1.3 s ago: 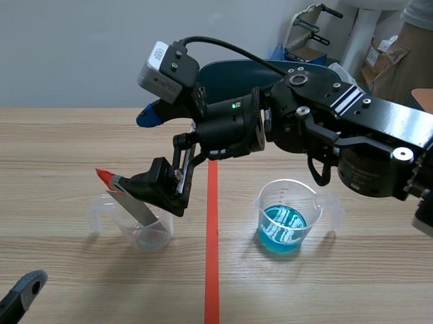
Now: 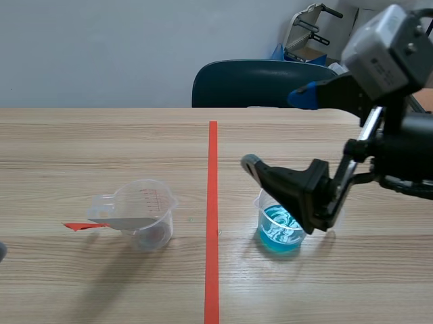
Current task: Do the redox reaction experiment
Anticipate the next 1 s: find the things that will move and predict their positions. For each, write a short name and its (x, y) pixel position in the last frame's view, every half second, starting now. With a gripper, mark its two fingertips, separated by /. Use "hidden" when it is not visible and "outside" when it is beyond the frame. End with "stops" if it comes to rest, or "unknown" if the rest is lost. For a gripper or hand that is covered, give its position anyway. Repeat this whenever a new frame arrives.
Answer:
robot's left gripper: outside outside outside/(69, 202)
robot's right gripper: (253, 156)/(297, 101) (302, 188)/(351, 128) (299, 194)/(350, 133)

